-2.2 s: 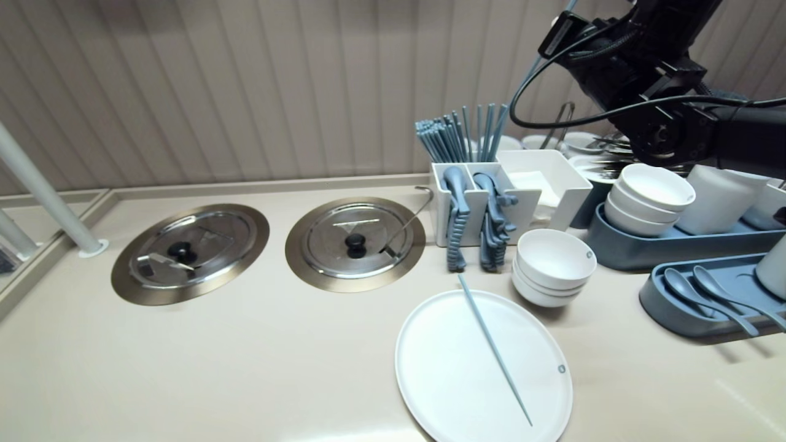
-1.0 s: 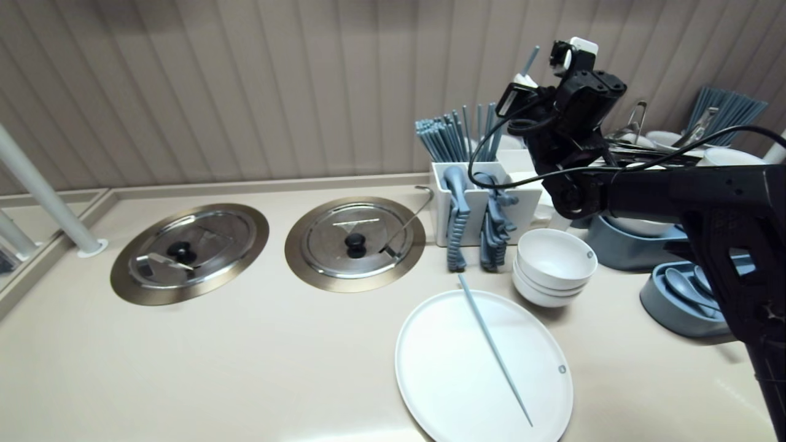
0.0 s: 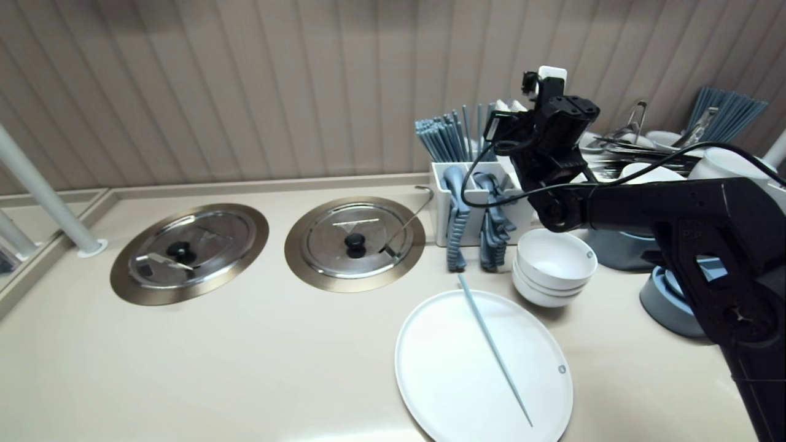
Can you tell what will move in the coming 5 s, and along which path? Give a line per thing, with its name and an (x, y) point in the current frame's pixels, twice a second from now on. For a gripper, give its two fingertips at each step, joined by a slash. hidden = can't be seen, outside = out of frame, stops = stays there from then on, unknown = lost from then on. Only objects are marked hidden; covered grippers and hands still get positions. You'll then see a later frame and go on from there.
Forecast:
robot's right gripper: (508, 110)/(519, 112) (496, 105)/(533, 110) (510, 70)/(559, 83) (520, 71)/(577, 85) (517, 130)/(578, 133) (536, 157)/(575, 155) (521, 206)/(522, 205) (485, 257)/(486, 257) (481, 278)/(481, 278) (464, 304)/(495, 290) (453, 324)/(496, 300)

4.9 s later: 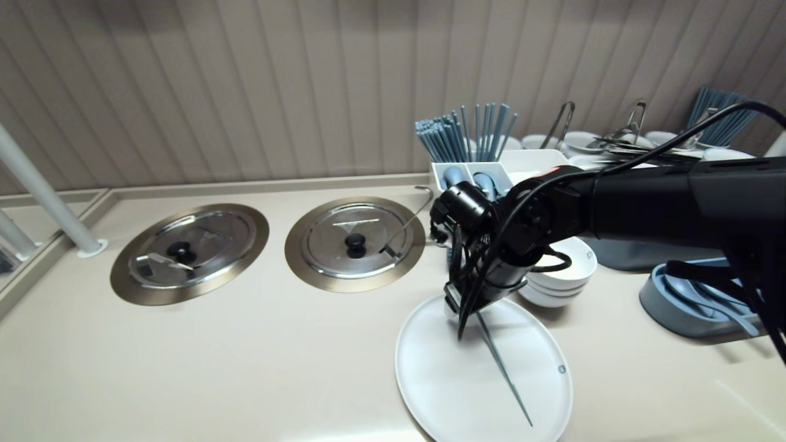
blue chopstick: (495, 349) (495, 349) (495, 349) (499, 347) (505, 344) (510, 319) (523, 254) (543, 155) (539, 84) (527, 70) (519, 82)
robot's right gripper: (454, 322)/(496, 299) (450, 322)/(498, 298) (461, 312)/(496, 295) (478, 306)/(479, 306) (482, 304)/(482, 303) (488, 289)/(488, 289) (521, 208)/(522, 208) (555, 113)/(556, 113) (572, 41)/(572, 41) (556, 36)/(557, 36) (546, 58)/(547, 59)

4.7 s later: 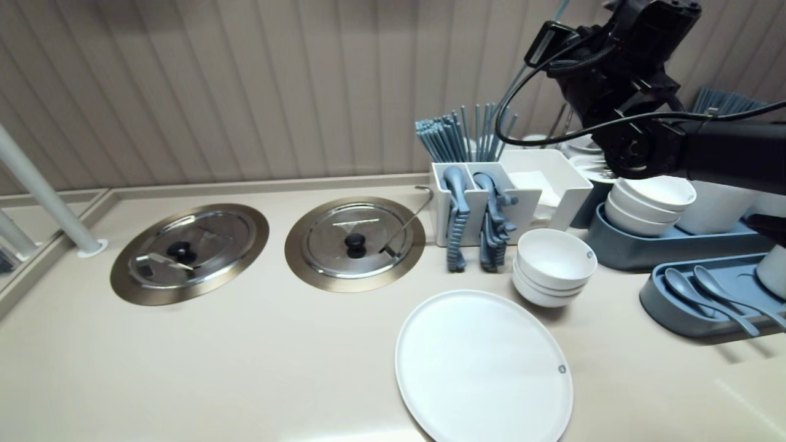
blue chopstick: (526, 72) (515, 86) (509, 100) (499, 125) (485, 158) stops
robot's right gripper: (557, 41)/(558, 42) (542, 63)/(543, 64) (531, 82)/(531, 83) (520, 96)/(521, 96) (503, 100)/(523, 102) (498, 91)/(540, 97) (529, 43)/(585, 58) (530, 92)/(595, 99) (608, 103)/(630, 105) outside outside

